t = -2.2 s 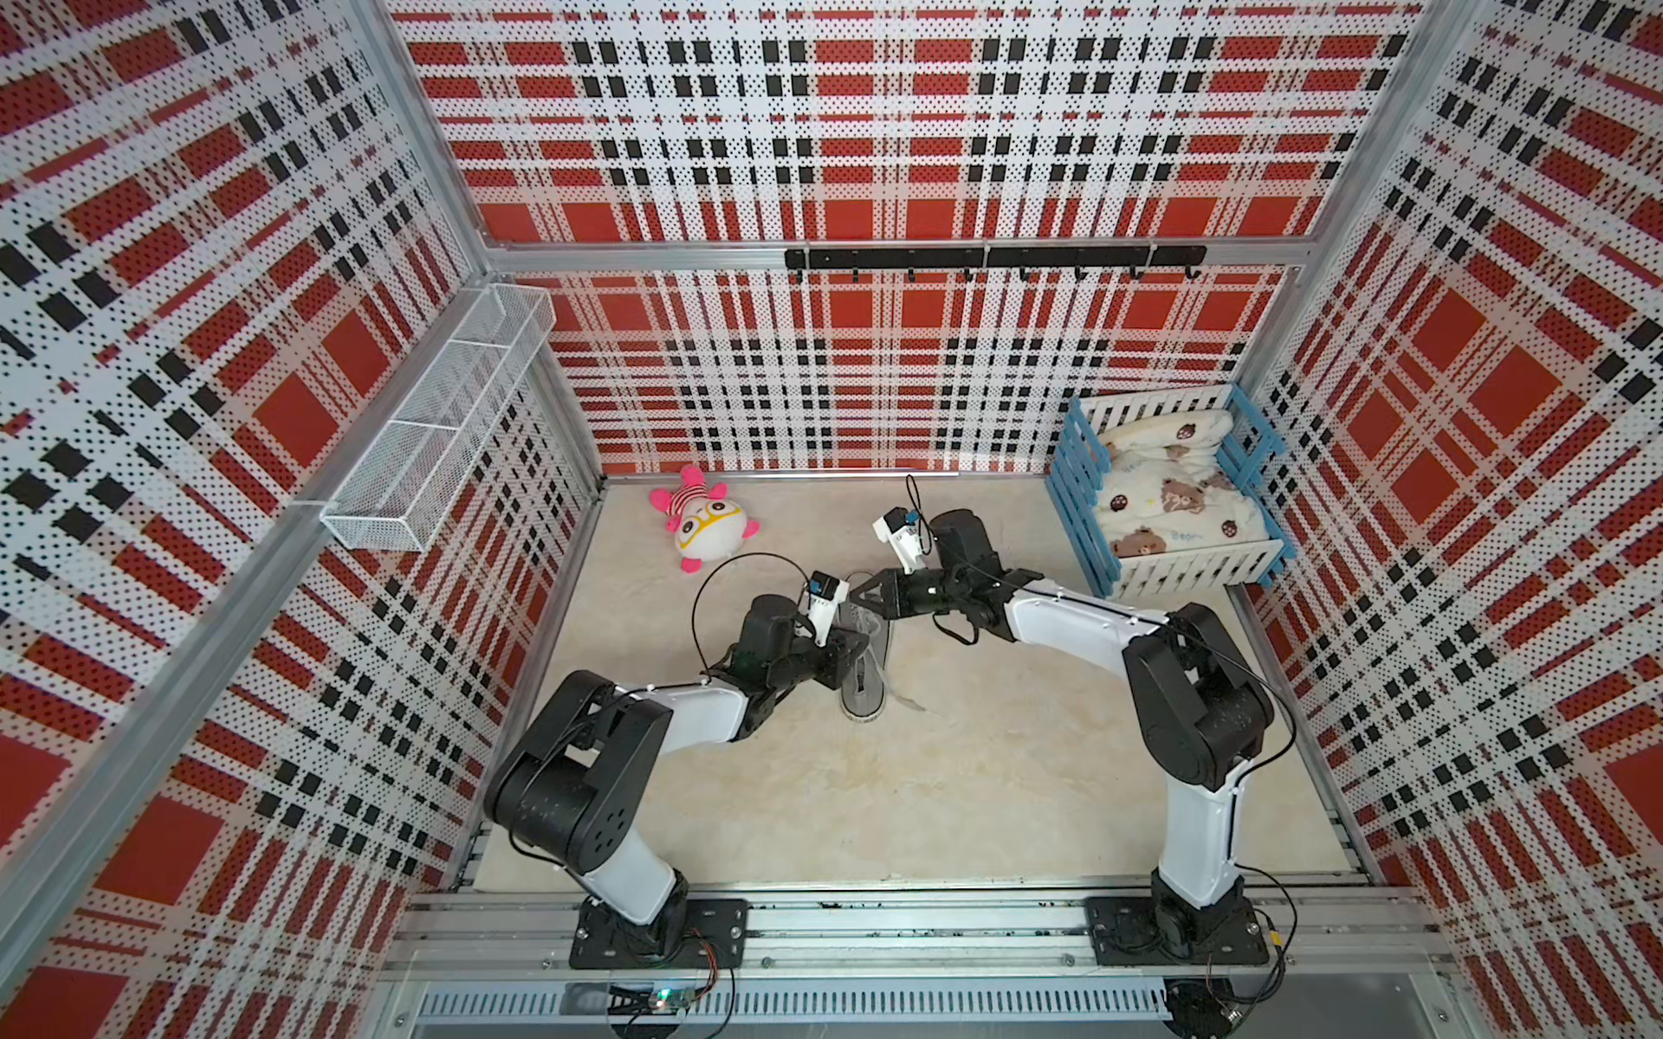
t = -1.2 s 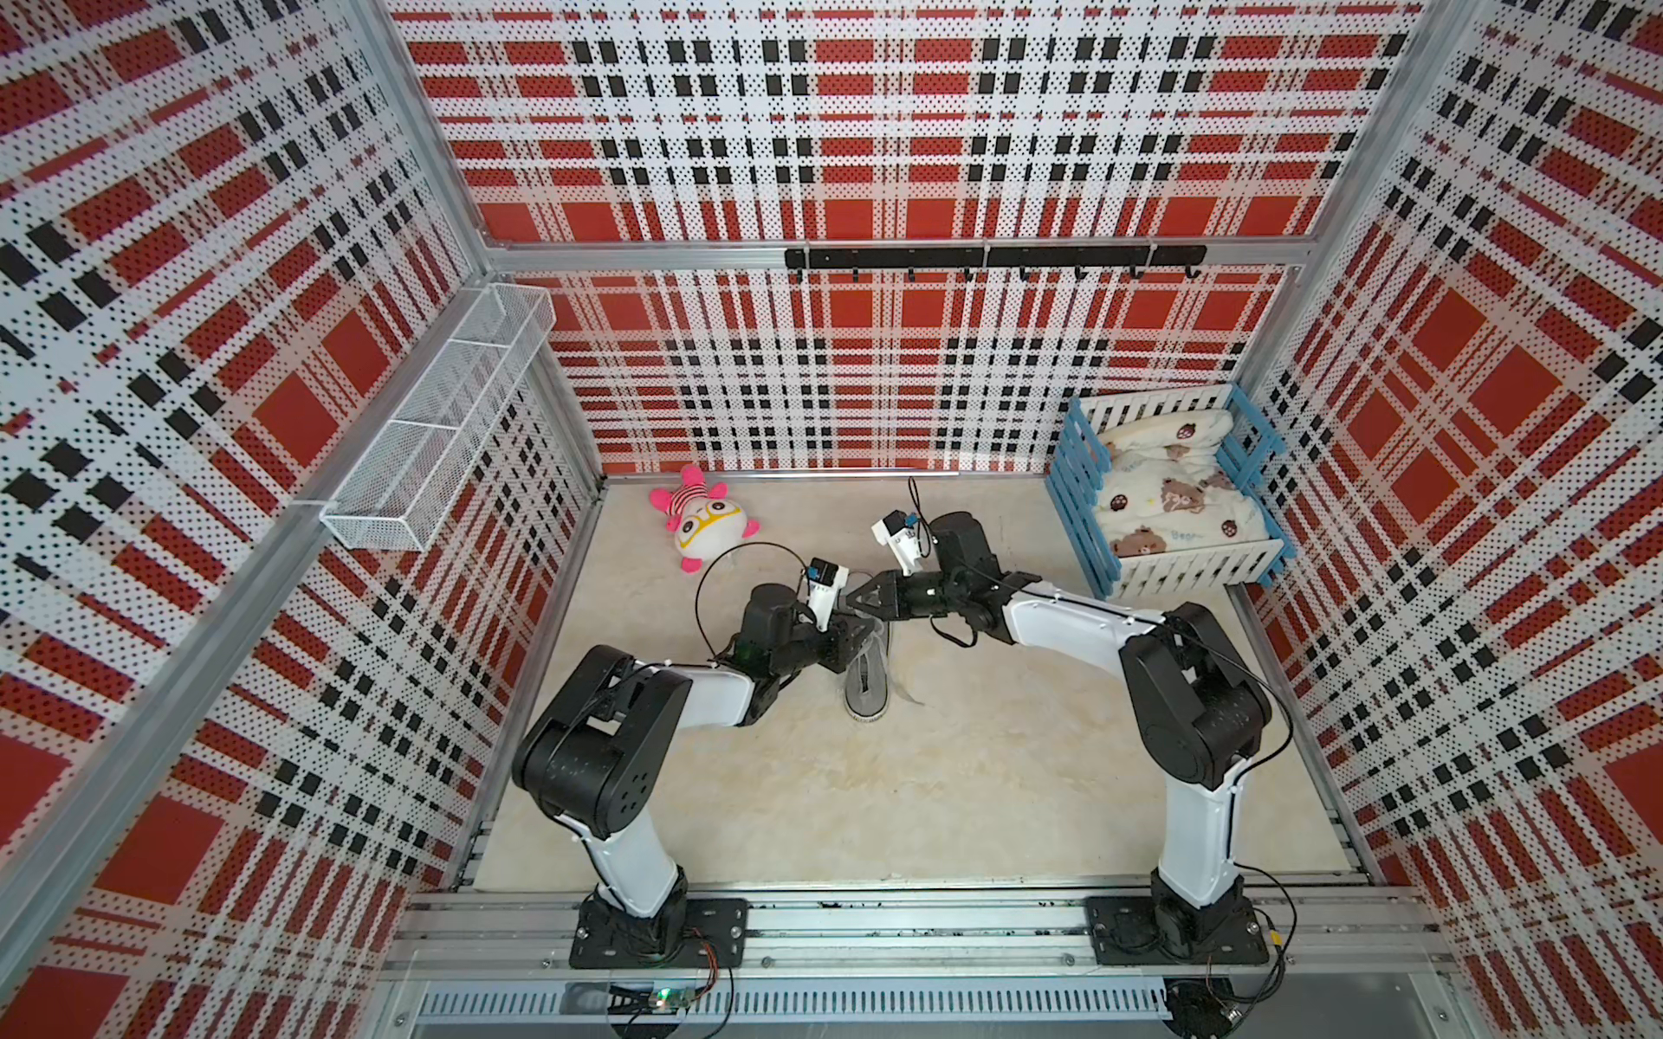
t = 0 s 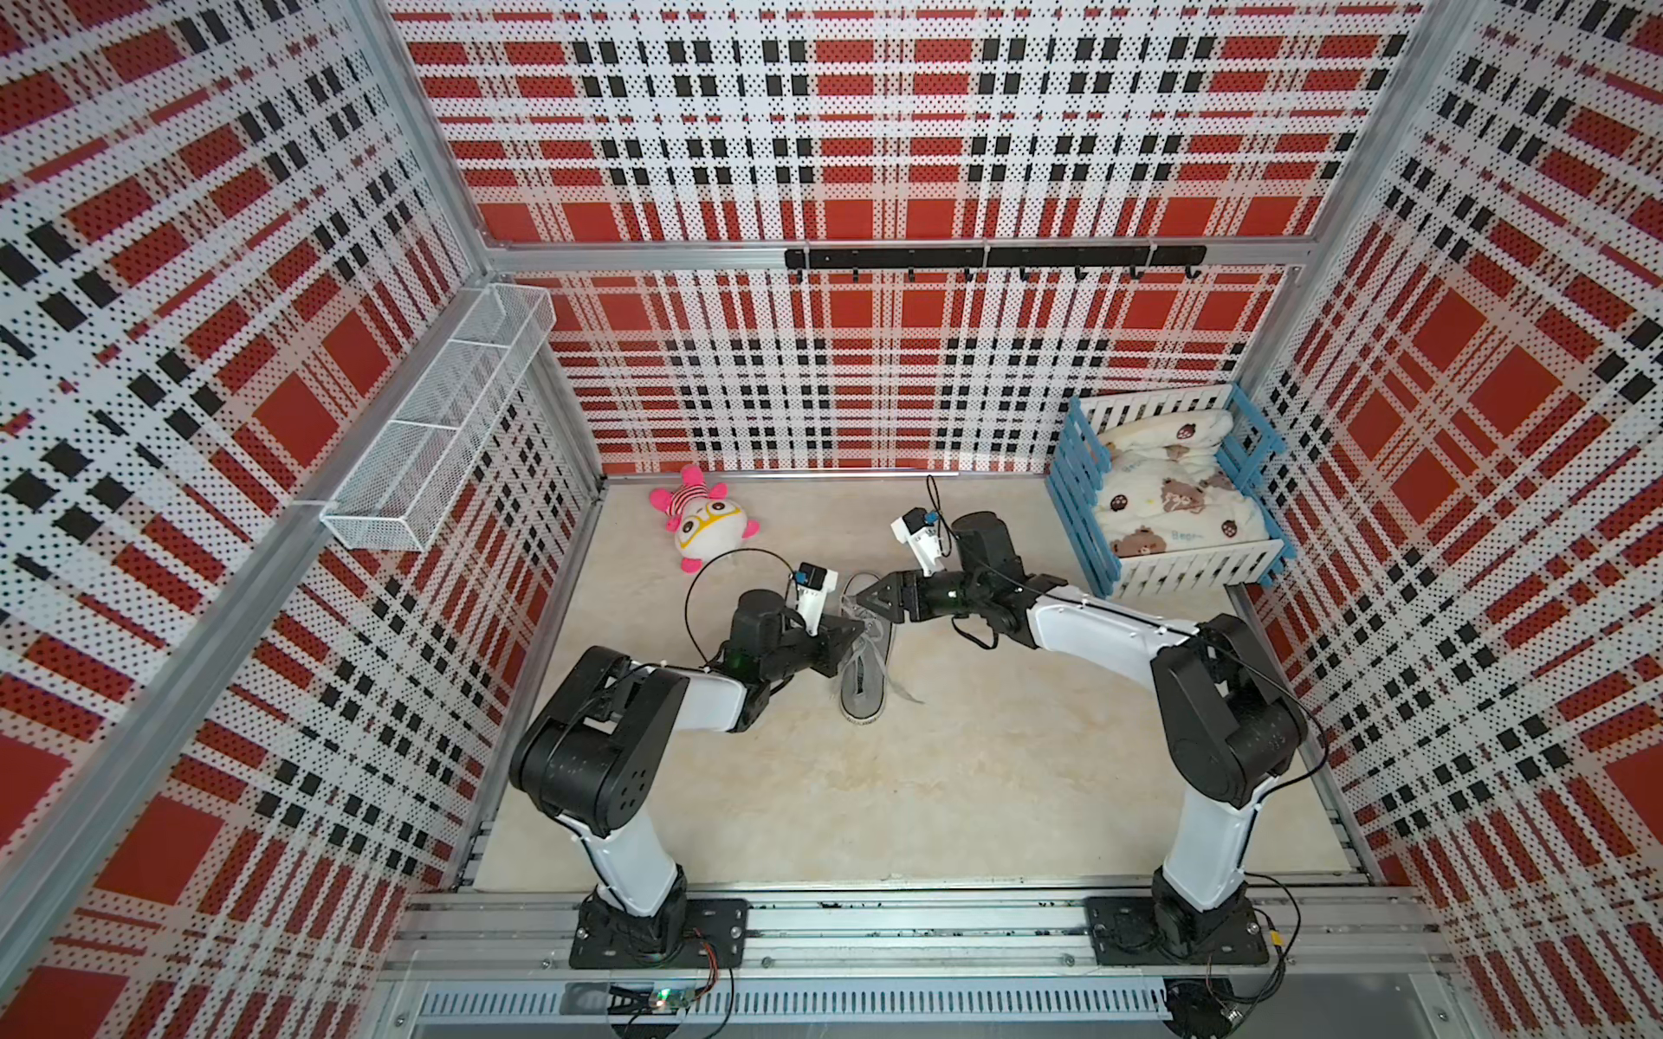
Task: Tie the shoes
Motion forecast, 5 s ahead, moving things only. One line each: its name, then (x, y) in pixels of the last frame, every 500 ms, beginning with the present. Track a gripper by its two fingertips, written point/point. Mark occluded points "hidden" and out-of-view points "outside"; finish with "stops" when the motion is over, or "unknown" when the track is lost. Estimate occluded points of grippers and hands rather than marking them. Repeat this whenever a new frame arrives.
robot's right gripper: (857, 600)/(878, 596) (896, 627)/(913, 621) (872, 652)/(887, 644) (872, 636)/(882, 631) (878, 652)/(894, 642) (871, 647)/(883, 638) stops

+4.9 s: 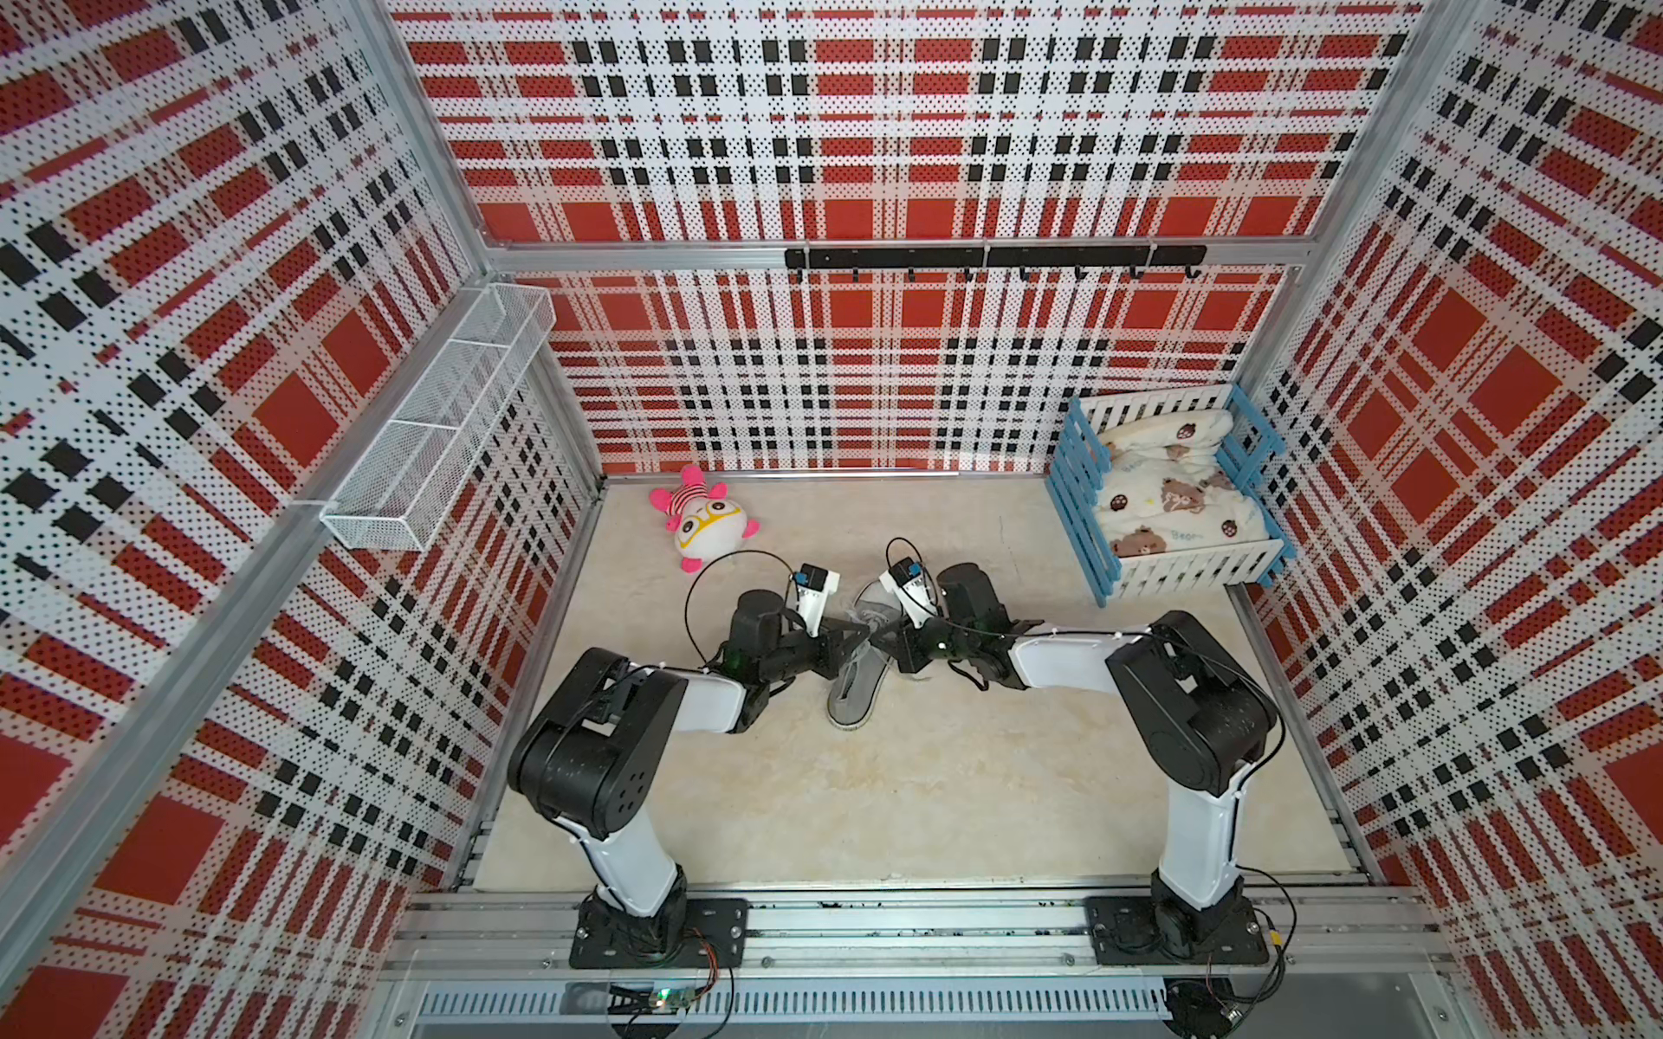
robot's right gripper: (872, 639)/(873, 638) (880, 637)/(883, 637) (876, 636)/(887, 634) (891, 641)/(910, 634) (882, 608)/(890, 605) (876, 646)/(882, 643) (876, 649)/(881, 646) (875, 653)/(881, 650) (873, 650)/(877, 648) (873, 652)/(876, 651) (902, 654)/(903, 654)

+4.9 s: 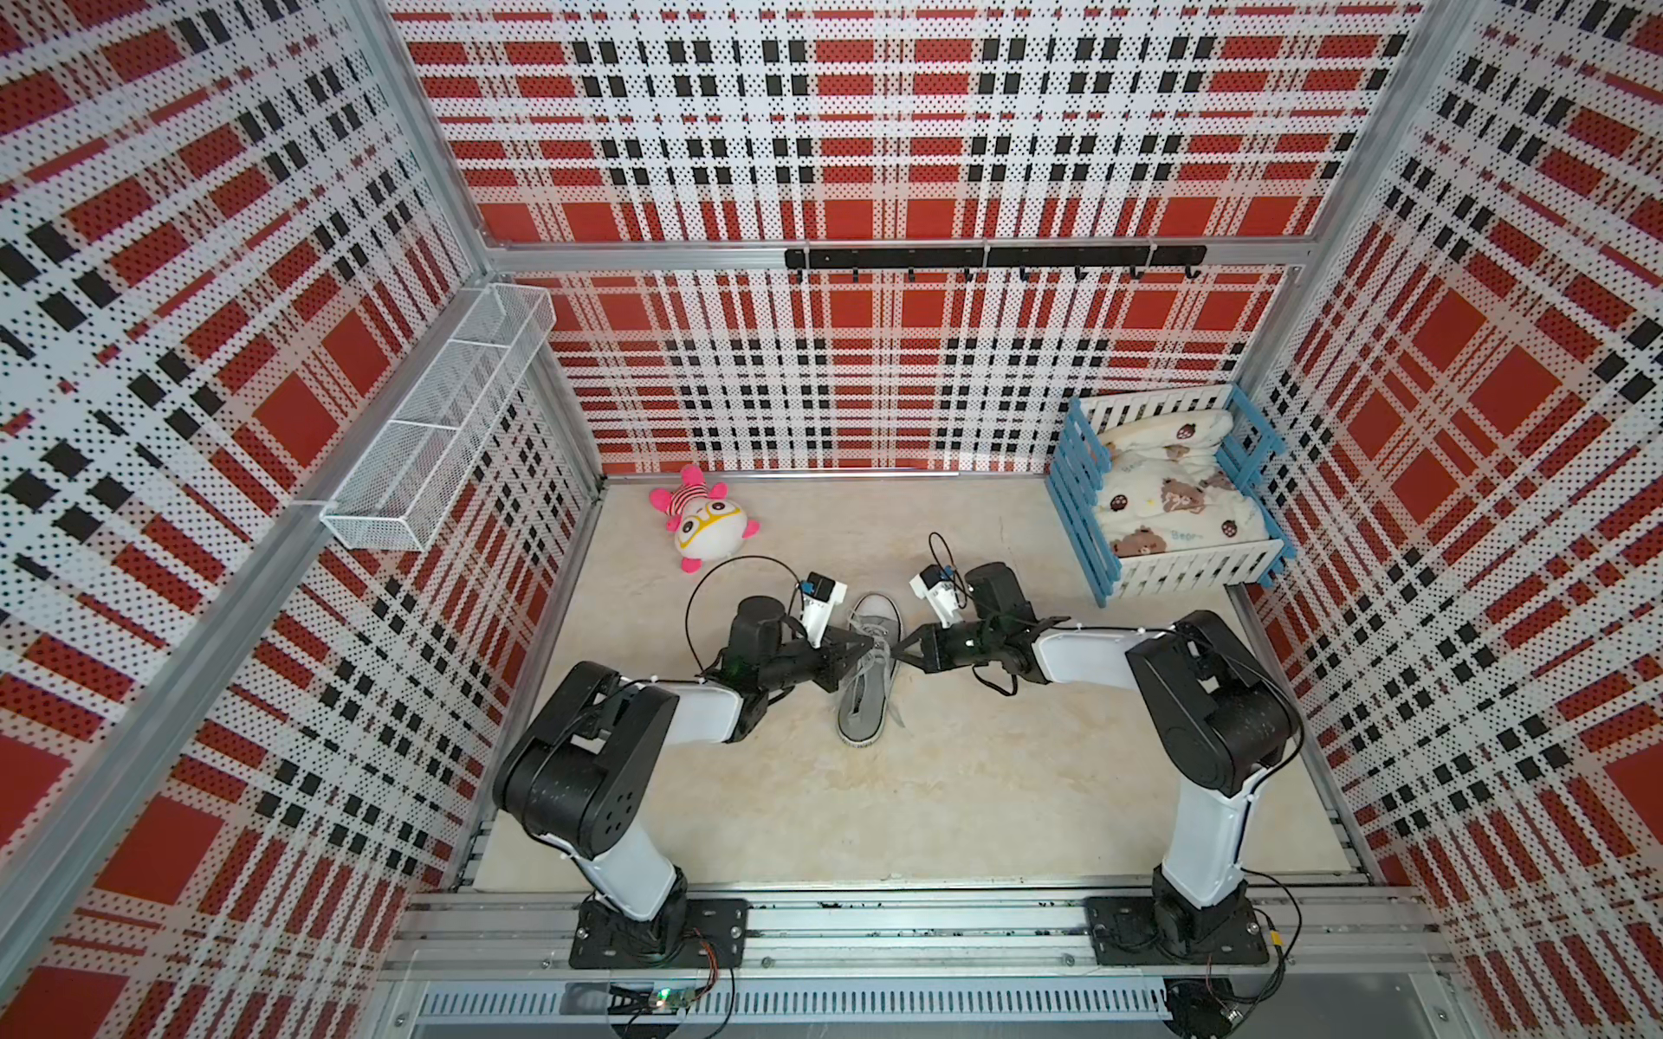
robot's right gripper: (894, 652)/(896, 652) (896, 657)/(908, 648) (882, 661)/(890, 648) (878, 664)/(882, 657) (876, 650)/(881, 645) (873, 648)/(876, 645) (883, 649)/(886, 648) (885, 664)/(901, 650) (888, 671)/(901, 651) stops

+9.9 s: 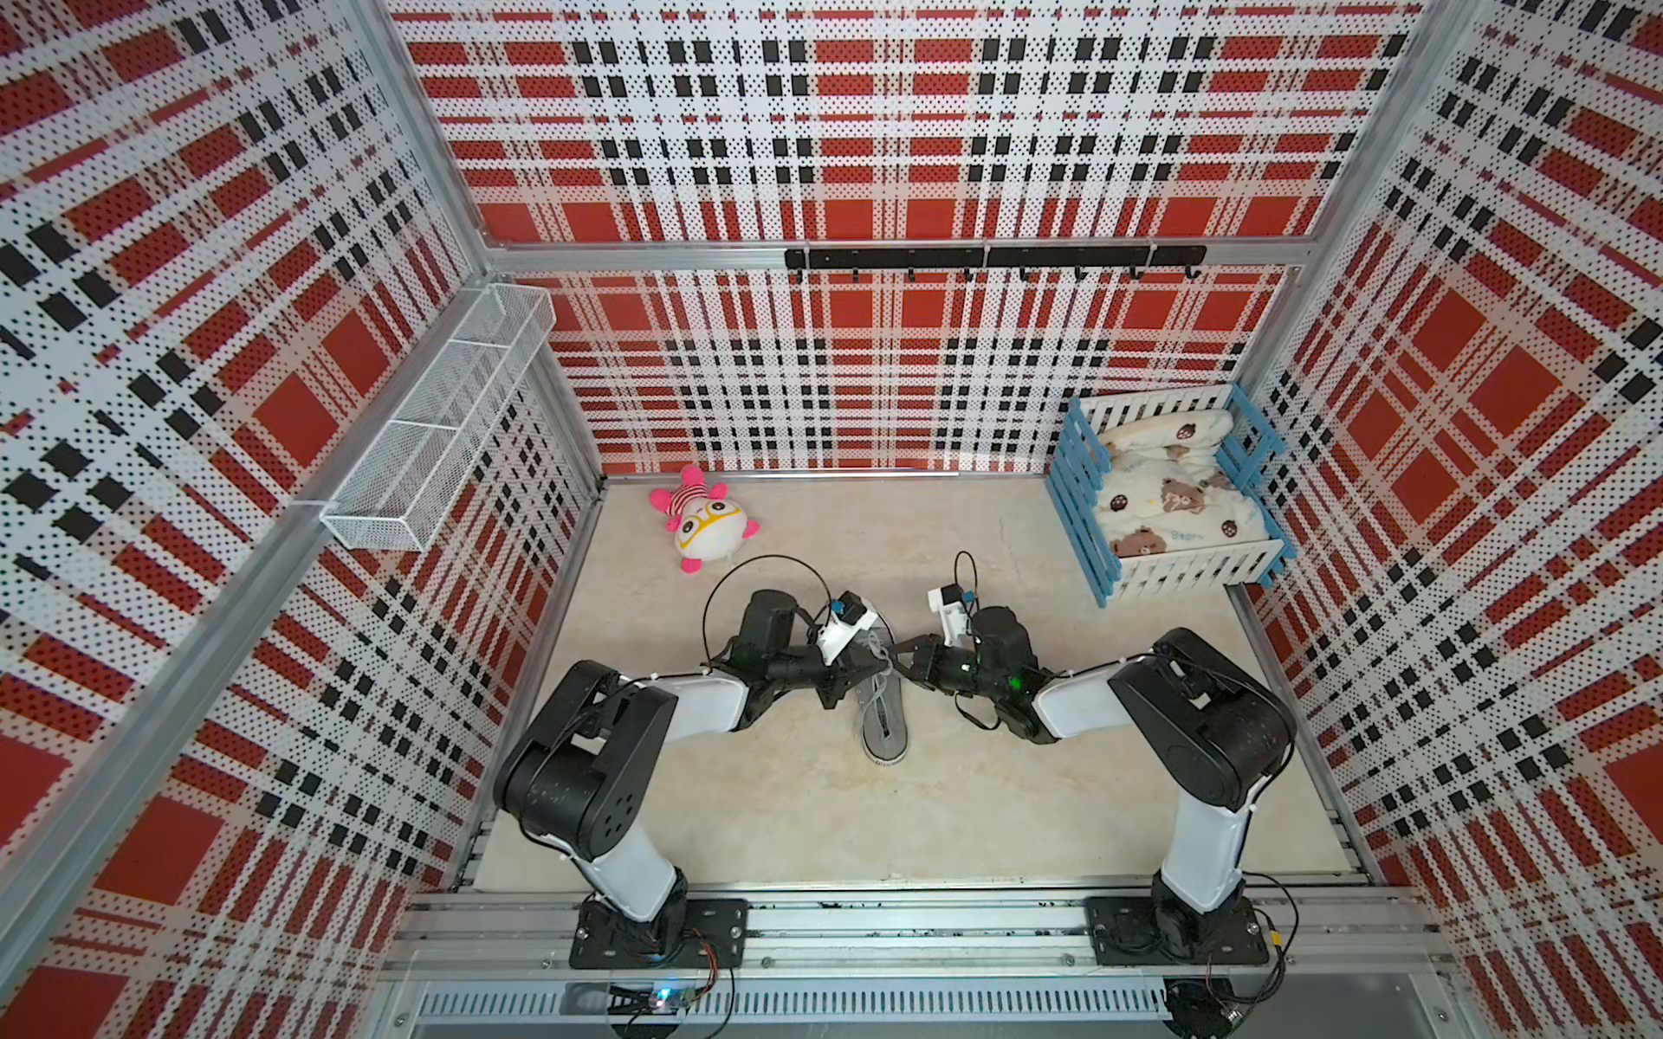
robot's right gripper: (881, 655)/(883, 656) (894, 681)/(904, 682) (903, 691)/(913, 687) (892, 673)/(899, 667) (894, 662)/(898, 659) (907, 677)/(922, 657) (895, 688)/(908, 657) (886, 697)/(893, 661) (890, 699)/(893, 680) (891, 683)/(892, 678) (887, 677)/(888, 674)

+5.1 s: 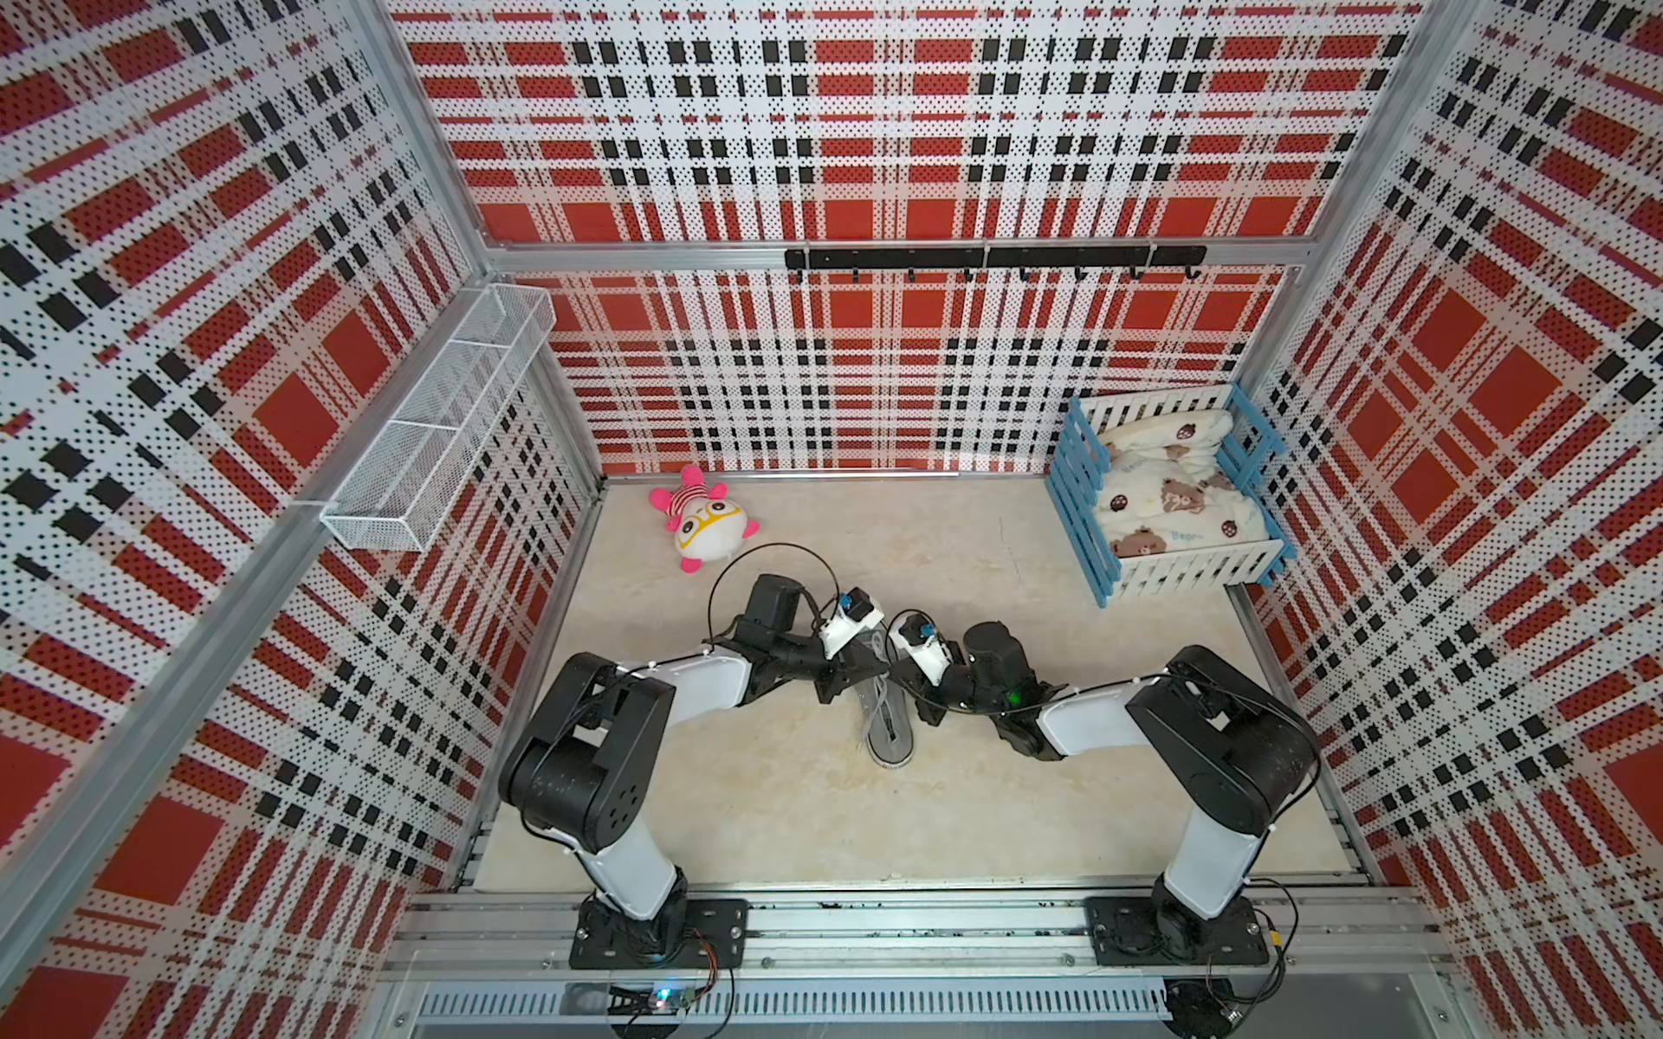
robot's right gripper: (887, 670)/(889, 668) (894, 654)/(897, 652) (890, 661)/(907, 651) (907, 673)/(928, 657) (902, 720)/(905, 717) (888, 712)/(890, 709) (919, 655)/(927, 651) (896, 654)/(901, 650) (891, 670)/(898, 663) stops

